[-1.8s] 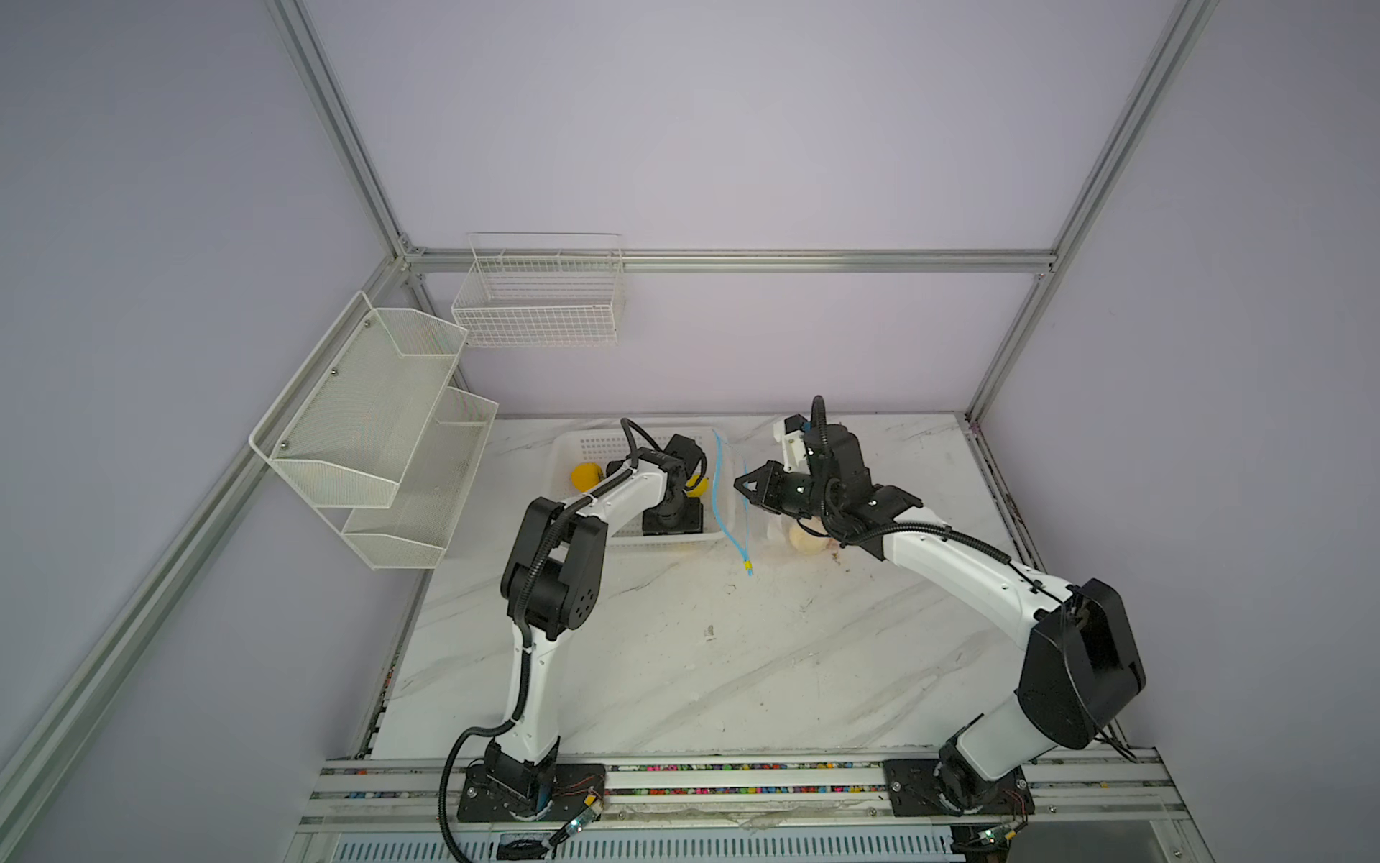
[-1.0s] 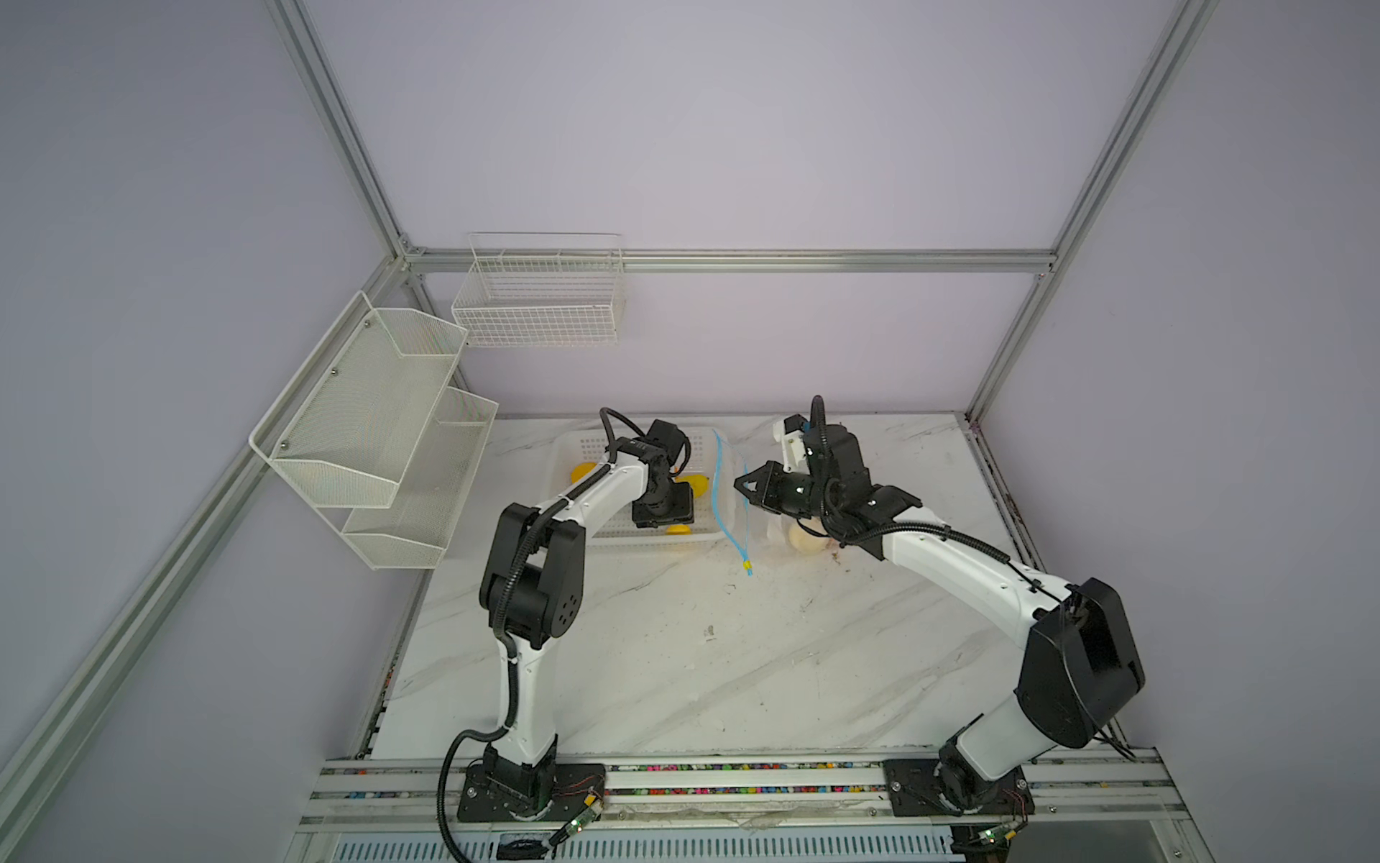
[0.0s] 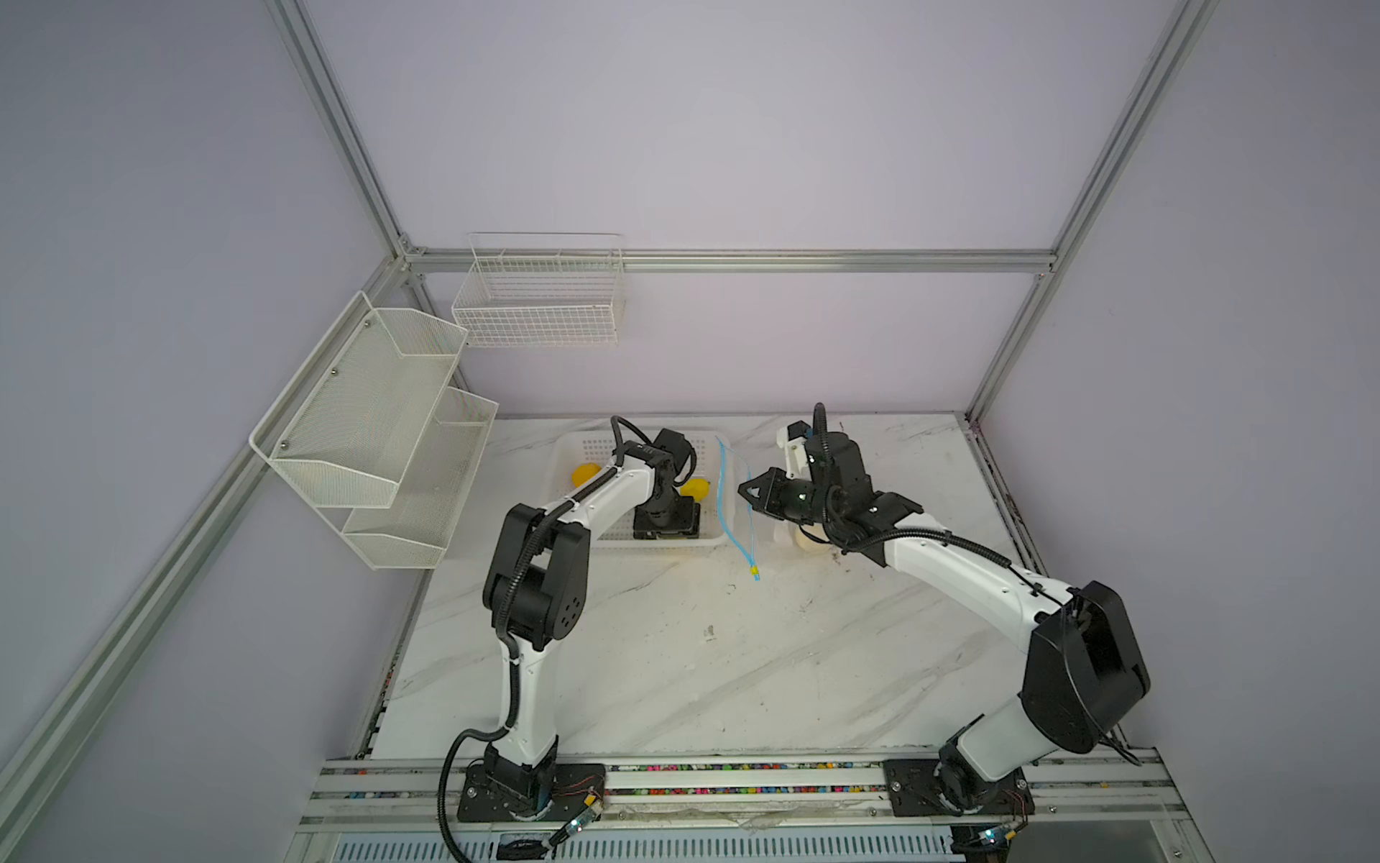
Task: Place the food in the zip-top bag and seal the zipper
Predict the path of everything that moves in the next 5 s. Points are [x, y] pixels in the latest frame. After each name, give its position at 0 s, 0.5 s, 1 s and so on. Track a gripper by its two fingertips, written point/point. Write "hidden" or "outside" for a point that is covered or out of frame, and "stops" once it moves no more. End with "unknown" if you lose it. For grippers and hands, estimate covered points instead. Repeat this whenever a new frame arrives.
small yellow lemon: hidden hidden [655, 535] [659, 524] [671, 489] [694, 460] [716, 467] [718, 478] [722, 489] [726, 508] [777, 539]
left gripper: [647, 533]/[692, 531] [645, 539]/[686, 538] [642, 539]/[677, 539] [642, 526]/[671, 525] [667, 495]/[684, 488] [711, 467]/[716, 456] [731, 476]/[736, 465] [733, 487]/[737, 476] [735, 498]/[739, 485] [735, 510]/[742, 498] [731, 511]/[739, 492]

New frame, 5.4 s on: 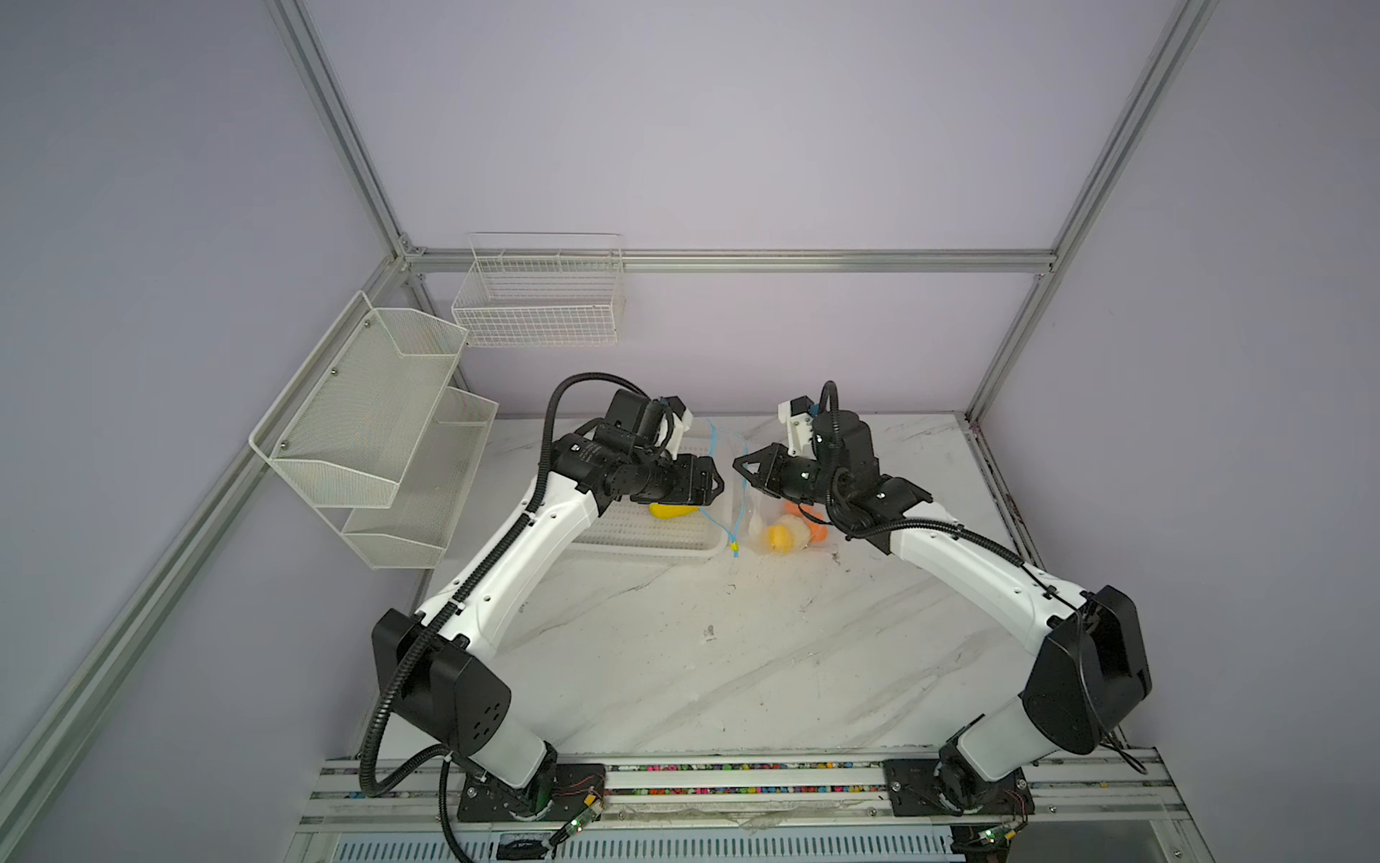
left gripper: [720, 496]/[724, 477] [666, 483]/[675, 464] [636, 496]/[677, 492] [661, 481]/[694, 490] [666, 483]/[699, 496] [668, 493]/[699, 506] [668, 494]/[699, 507] [664, 496]/[696, 507] [660, 503]/[694, 511] [656, 509]/[691, 516] [651, 516]/[688, 520]

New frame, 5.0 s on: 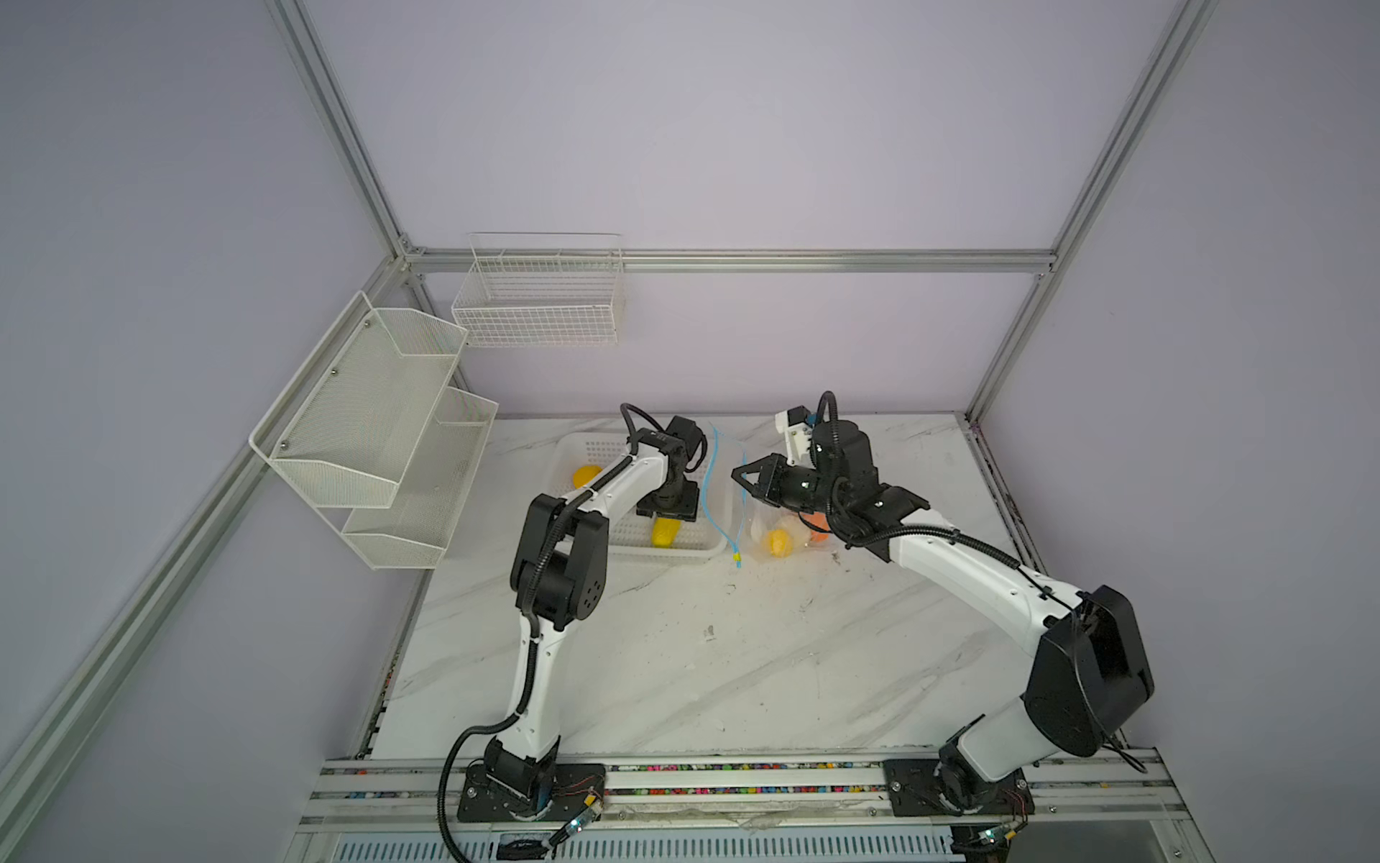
long yellow fruit: [668, 518] [667, 518] [668, 518] [666, 511] [658, 501] [684, 477] [701, 464] [712, 468] stops
left gripper: [651, 516]/[688, 520] [651, 517]/[687, 521] [651, 515]/[686, 520] [649, 507]/[681, 509] [640, 498]/[671, 496] [692, 475]/[699, 462] [710, 462]/[715, 450] [721, 462]/[725, 453] [721, 467]/[725, 458] stops

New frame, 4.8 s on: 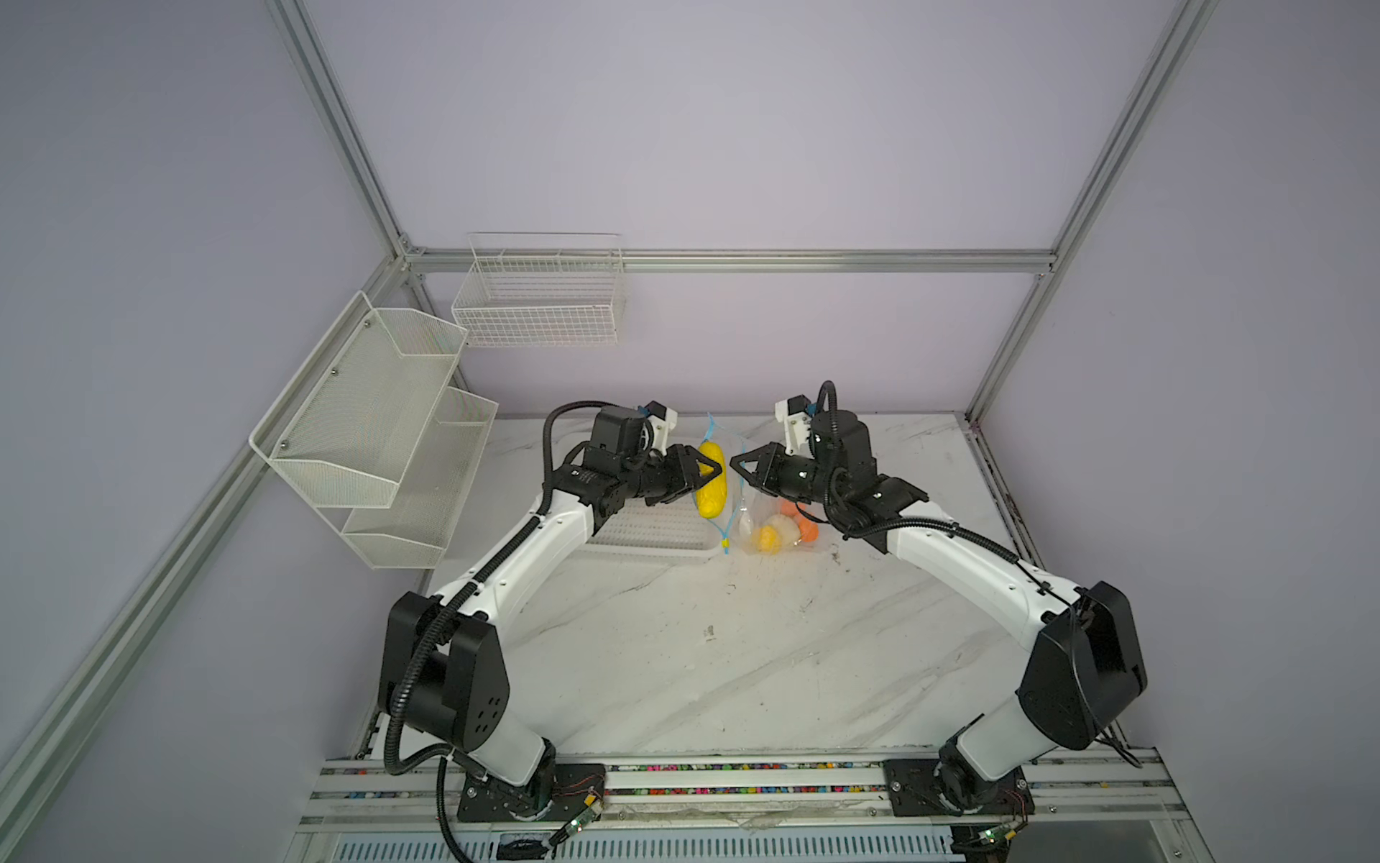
long yellow fruit: [712, 479] [713, 477] [721, 485] [747, 507] [758, 514] stops
left gripper: [718, 475]/[722, 464] [720, 471]/[724, 462] [725, 474]/[728, 463] [724, 481]/[727, 468] [697, 478]/[702, 462] [676, 482]/[685, 466] [661, 488]/[680, 476] [648, 484]/[675, 477] [640, 477]/[671, 473] [647, 485]/[681, 483] [645, 485]/[681, 483]

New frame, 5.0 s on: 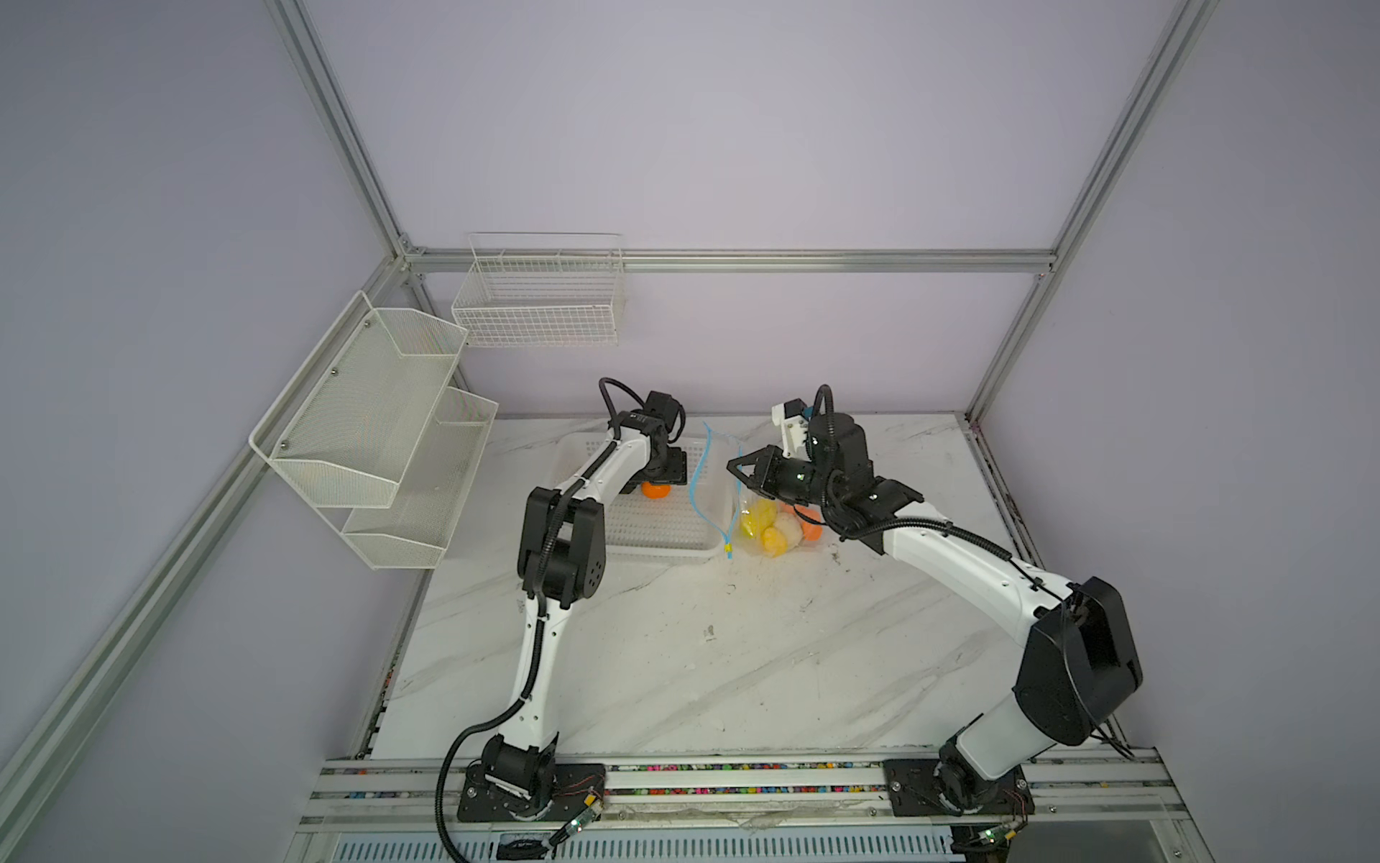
small orange: [655, 488] [655, 489] [657, 488] [655, 487] [651, 486] [664, 487] [684, 487] [694, 487] [705, 486] [712, 485] [729, 494]
left gripper: [645, 485]/[681, 483] [645, 487]/[677, 485] [645, 484]/[675, 482] [642, 482]/[672, 480] [642, 483]/[669, 476] [663, 484]/[684, 471] [688, 485]/[703, 470] [700, 483]/[714, 468] [711, 482]/[724, 467] stops

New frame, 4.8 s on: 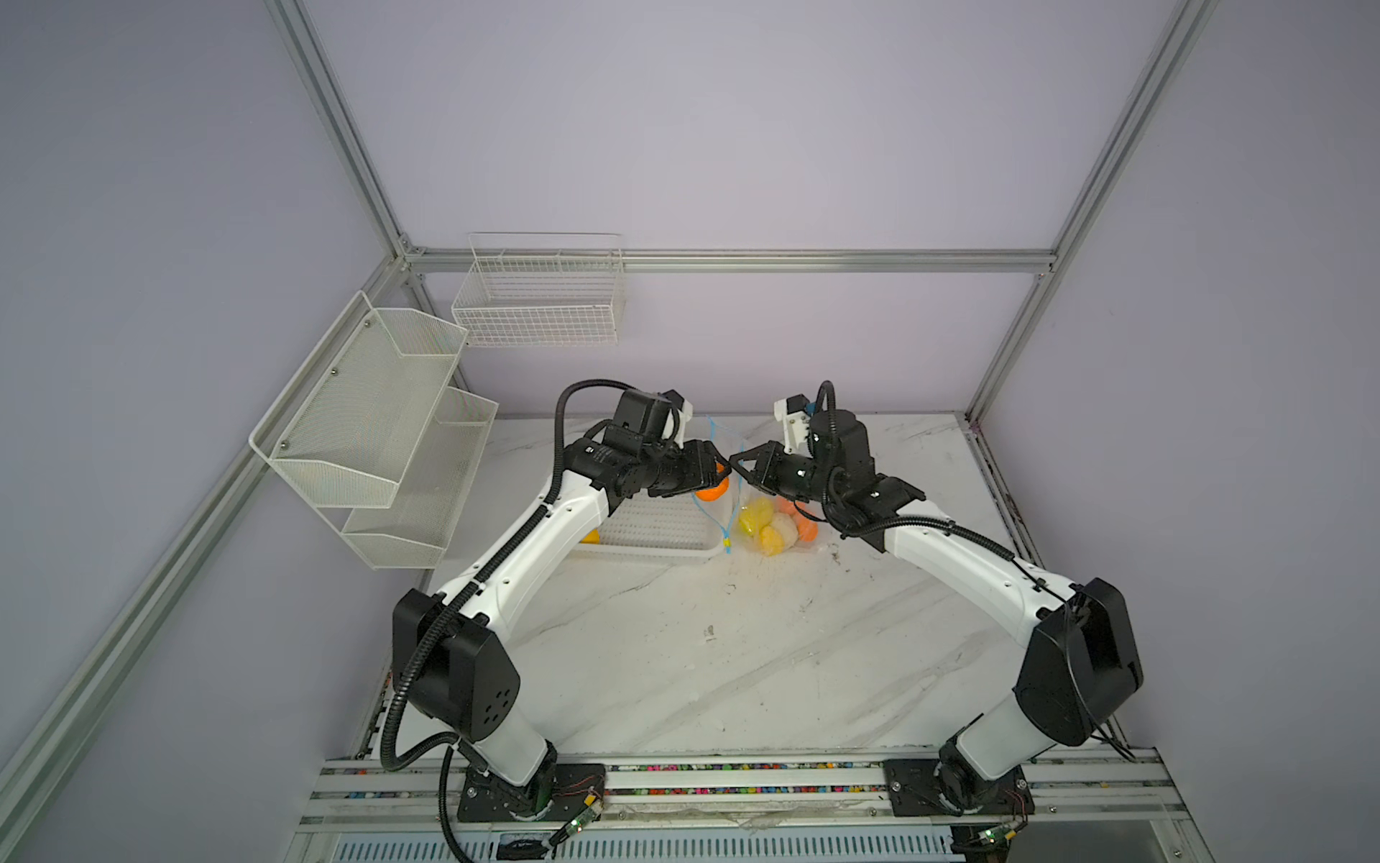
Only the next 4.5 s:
small orange: [712, 485] [748, 505] [776, 507] stops
left gripper: [718, 481]/[731, 466] [720, 483]/[733, 462] [720, 483]/[733, 462] [680, 483]/[701, 467] [640, 482]/[670, 472] [606, 481]/[643, 477] stops

